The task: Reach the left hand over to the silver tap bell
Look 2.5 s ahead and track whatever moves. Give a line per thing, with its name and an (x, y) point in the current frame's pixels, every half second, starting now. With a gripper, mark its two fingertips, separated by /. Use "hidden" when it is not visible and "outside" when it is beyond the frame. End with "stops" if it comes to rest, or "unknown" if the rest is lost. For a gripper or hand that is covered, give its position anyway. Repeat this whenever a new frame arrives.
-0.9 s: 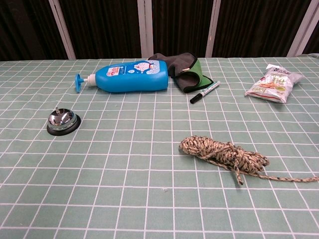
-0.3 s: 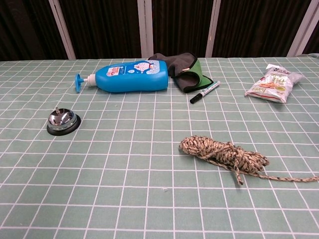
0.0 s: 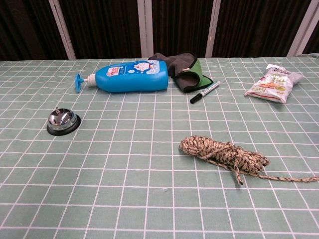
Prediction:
gripper with orange fingertips: outside (20, 75)/(0, 102) (64, 89)/(37, 113) (64, 106)/(36, 130) (69, 87)/(44, 111) outside

